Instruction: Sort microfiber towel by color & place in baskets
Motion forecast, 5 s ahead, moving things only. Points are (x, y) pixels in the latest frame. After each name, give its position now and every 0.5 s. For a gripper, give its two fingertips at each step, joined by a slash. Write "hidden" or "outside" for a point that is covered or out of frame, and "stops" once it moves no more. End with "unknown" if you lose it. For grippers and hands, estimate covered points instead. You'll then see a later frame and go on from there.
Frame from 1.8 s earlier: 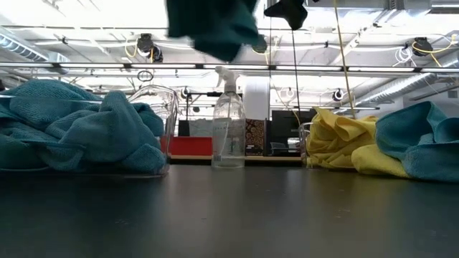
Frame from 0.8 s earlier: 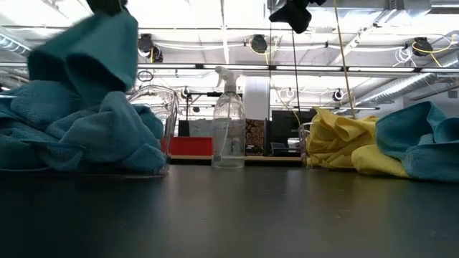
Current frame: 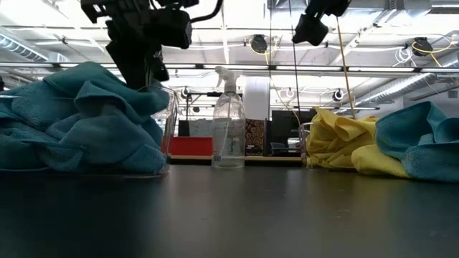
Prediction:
teal microfiber towel: (108, 97) (100, 115) (91, 116) (95, 87) (103, 65) (110, 57) (110, 61) (96, 80) (82, 115) (97, 105) (99, 81)
teal microfiber towel with white tag: (425, 143) (425, 143) (425, 143) (425, 143) (425, 143) (424, 143) (423, 143) (419, 142) (412, 142) (406, 141) (405, 141)
yellow microfiber towel: (400, 161) (400, 161) (400, 161) (400, 161) (400, 161) (400, 161) (400, 161) (397, 160) (392, 160) stops
clear plastic basket of teal towels: (79, 133) (75, 133) (74, 132) (75, 131) (75, 131) (75, 131) (75, 131) (76, 131) (76, 131) (90, 131) (96, 130)
left gripper: (138, 93)/(145, 90) (132, 132)/(139, 128) (125, 131)/(133, 127) (129, 62)/(137, 62) (129, 12)/(137, 14) (131, 0)/(138, 0) (118, 3)/(127, 5) (81, 39)/(97, 41) (43, 115)/(72, 111) (86, 91)/(93, 90) (98, 38)/(108, 41)
right gripper: (312, 11)/(293, 40) (326, 11)/(305, 41) (357, 21)/(336, 50) (416, 49)/(390, 74) (446, 102)/(419, 103) (436, 121)/(423, 114) (432, 122)/(423, 116) (422, 119)/(415, 113) (403, 115)/(398, 109) (394, 112)/(390, 106) (395, 110)/(391, 105)

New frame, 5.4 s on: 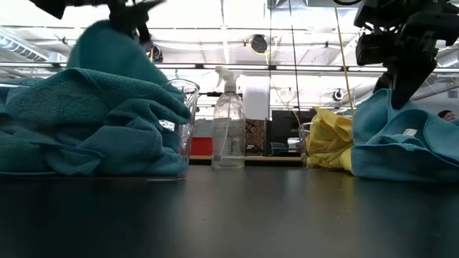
teal microfiber towel: (108, 73) (116, 70) (120, 67) (122, 67) (123, 64) (123, 63) (122, 65) (122, 68) (122, 72) (117, 83) (100, 97)
clear plastic basket of teal towels: (96, 130) (96, 130) (96, 130) (96, 130) (96, 130) (96, 130) (96, 130) (96, 130) (96, 130) (96, 130) (86, 130)
left gripper: (118, 26)/(125, 29) (129, 19)/(135, 21) (138, 14)/(143, 17) (139, 14)/(145, 17) (141, 10)/(146, 13) (141, 6)/(146, 9) (135, 2)/(147, 2) (135, 10)/(143, 12) (139, 27)/(137, 31) (115, 57)/(113, 61) (65, 103)/(74, 103)
right gripper: (396, 110)/(392, 104) (398, 82)/(382, 89) (283, 7)/(276, 43) (212, 12)/(206, 44) (163, 17)/(164, 44) (149, 45)/(158, 57) (156, 65)/(163, 69) (159, 68)/(166, 70) (161, 60)/(167, 63) (166, 43)/(168, 55) (212, 14)/(205, 34)

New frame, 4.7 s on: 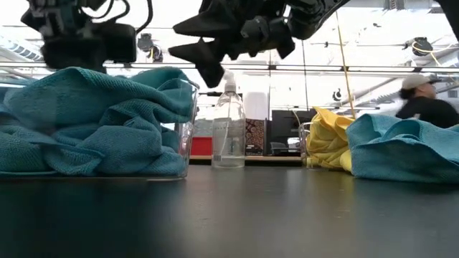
teal microfiber towel: (111, 93) (91, 101) (92, 89) stops
teal microfiber towel with white tag: (404, 148) (404, 148) (404, 148) (404, 148) (404, 149) (397, 129) (385, 99) (382, 71) (365, 98) (339, 151) (336, 158)
yellow microfiber towel: (388, 161) (388, 161) (388, 161) (388, 161) (388, 161) (386, 154) (383, 144) (382, 133) (382, 140) (384, 157) (384, 159)
clear plastic basket of teal towels: (96, 130) (78, 130) stops
left gripper: (82, 80)/(90, 82) (49, 123)/(59, 121) (76, 78)/(84, 79) (110, 11)/(123, 23) (163, 0)/(175, 10) (192, 0)/(201, 10) (207, 0)/(213, 8) (223, 0)/(228, 14) (243, 16)/(245, 37) (266, 39)/(262, 67) (296, 78)/(290, 102)
right gripper: (172, 29)/(168, 51) (246, 2)/(238, 19) (375, 28)/(351, 52) (440, 95)/(409, 106) (442, 135)/(416, 130) (413, 123)/(397, 115) (381, 94)/(375, 88) (370, 66)/(367, 62) (363, 40)/(357, 50) (353, 14)/(342, 45) (352, 11)/(341, 44)

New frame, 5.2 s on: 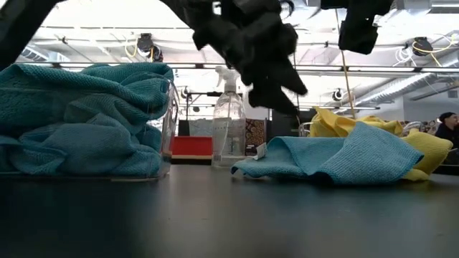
teal microfiber towel: (93, 88) (93, 88) (93, 88) (93, 88) (93, 88) (93, 88) (93, 89) (92, 89) (93, 90) (98, 91) (102, 91)
teal microfiber towel with white tag: (336, 158) (334, 158) (318, 121) (277, 58) (188, 25) (88, 19) (57, 38) (49, 54) (51, 64) (52, 62) (53, 60)
clear plastic basket of teal towels: (77, 130) (77, 130) (77, 130) (77, 130) (77, 130) (77, 130) (77, 130) (77, 130) (79, 130) (83, 130) (87, 130)
left gripper: (307, 93)/(299, 114) (300, 142)/(293, 146) (288, 84)/(281, 83) outside outside outside outside (28, 24)/(51, 21) (25, 54)/(60, 50) (34, 39)/(67, 42) (43, 25)/(75, 33)
right gripper: (353, 11)/(341, 44) (362, 13)/(350, 43) (370, 8)/(357, 38) (371, 1)/(358, 34) (368, 0)/(356, 32) (365, 0)/(354, 31) (364, 0)/(352, 31) (362, 0)/(351, 30) (362, 13)/(352, 34) (362, 45)/(358, 47) (363, 77)/(364, 59)

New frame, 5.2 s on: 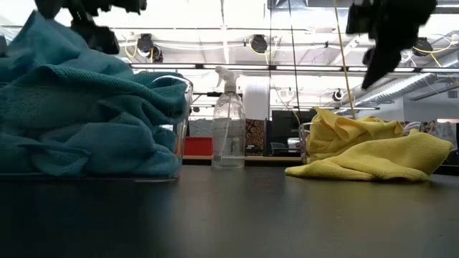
teal microfiber towel with white tag: (54, 59) (44, 57) stops
yellow microfiber towel: (380, 159) (380, 159) (380, 161) (380, 159) (370, 135) (354, 83) (364, 79) (355, 115) (353, 128) (354, 124) (354, 121)
left gripper: (47, 19)/(77, 30) (20, 11)/(54, 29) (72, 0)/(93, 0) outside outside outside outside outside outside outside outside
right gripper: (363, 90)/(366, 64) (368, 135)/(372, 115) (362, 159)/(363, 143) (364, 162)/(365, 151) (354, 136)/(356, 130) (344, 77)/(348, 74) (358, 75)/(361, 72) (347, 120)/(351, 118) (344, 142)/(349, 140) (342, 125)/(346, 122) (339, 108)/(344, 103)

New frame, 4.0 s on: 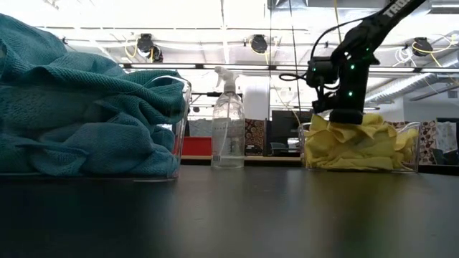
yellow microfiber towel: (353, 128) (354, 124) (354, 121) stops
right gripper: (344, 142)/(349, 140) (342, 125)/(346, 122) (339, 108)/(344, 103) (337, 90)/(341, 85) (342, 62)/(341, 54) (364, 14)/(357, 34) (387, 1)/(377, 19) (405, 0)/(393, 22) (416, 0)/(402, 27) outside outside

